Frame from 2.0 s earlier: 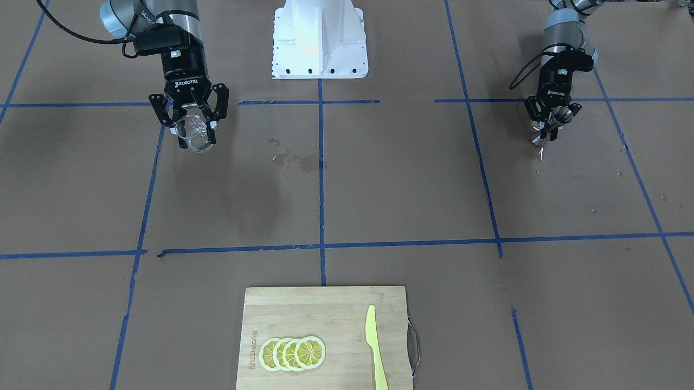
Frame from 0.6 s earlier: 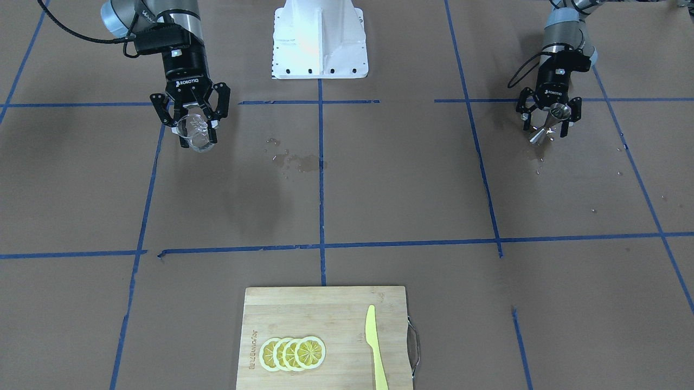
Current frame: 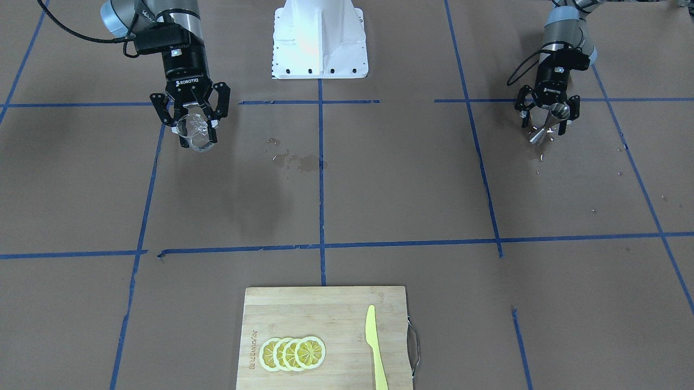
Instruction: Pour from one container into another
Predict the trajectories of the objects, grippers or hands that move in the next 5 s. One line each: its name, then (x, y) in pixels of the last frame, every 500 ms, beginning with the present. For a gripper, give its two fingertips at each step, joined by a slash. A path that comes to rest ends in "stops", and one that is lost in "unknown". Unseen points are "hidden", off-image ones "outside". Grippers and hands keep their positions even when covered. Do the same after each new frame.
robot's left gripper: (560, 135)/(526, 128) (556, 130)/(522, 122) (547, 117)/(516, 108) (561, 117)/(530, 108) (578, 119)/(547, 110) (598, 119)/(566, 110) (613, 119)/(581, 110) (633, 121)/(601, 111) (669, 126)/(631, 119) (684, 152)/(641, 146) outside/(677, 186)

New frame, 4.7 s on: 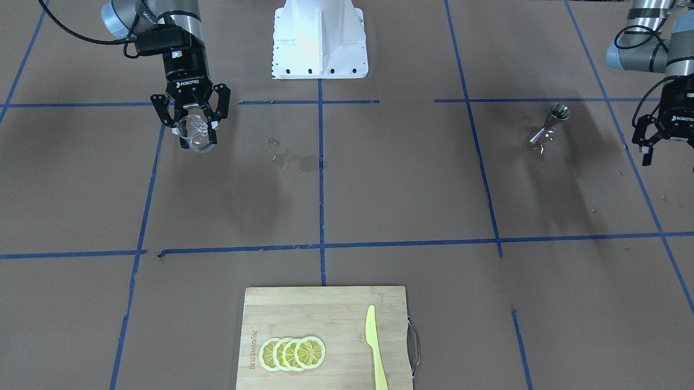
clear glass cup: (196, 133) (196, 140) (196, 148) (184, 155) (166, 162) stops
robot's left gripper: outside/(650, 165) outside outside outside outside outside outside outside stops
robot's right gripper: (211, 145)/(186, 149) (211, 148)/(186, 152) (211, 160)/(187, 163) (201, 170)/(179, 173) (178, 177)/(156, 178) (169, 180)/(148, 182) (173, 179)/(152, 180) (177, 173)/(157, 176) (186, 165)/(151, 171) (192, 148)/(156, 155) (175, 121)/(141, 132)

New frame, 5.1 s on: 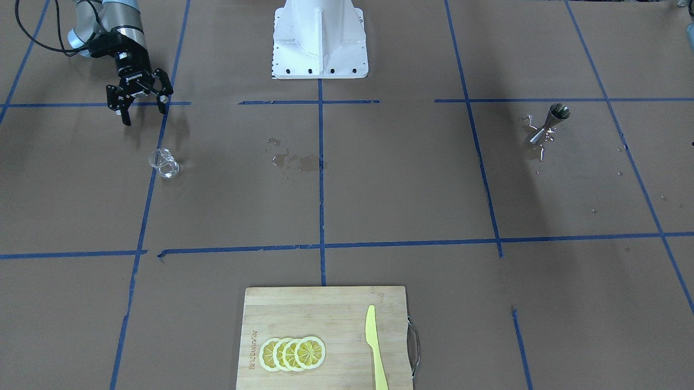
robot's left gripper: outside outside outside outside outside outside/(690, 146) outside/(679, 138) outside/(683, 132) outside outside outside
robot's right gripper: (162, 117)/(129, 128) (112, 115)/(77, 128) (93, 152)/(54, 162) (70, 226)/(20, 235) outside outside outside outside outside outside outside

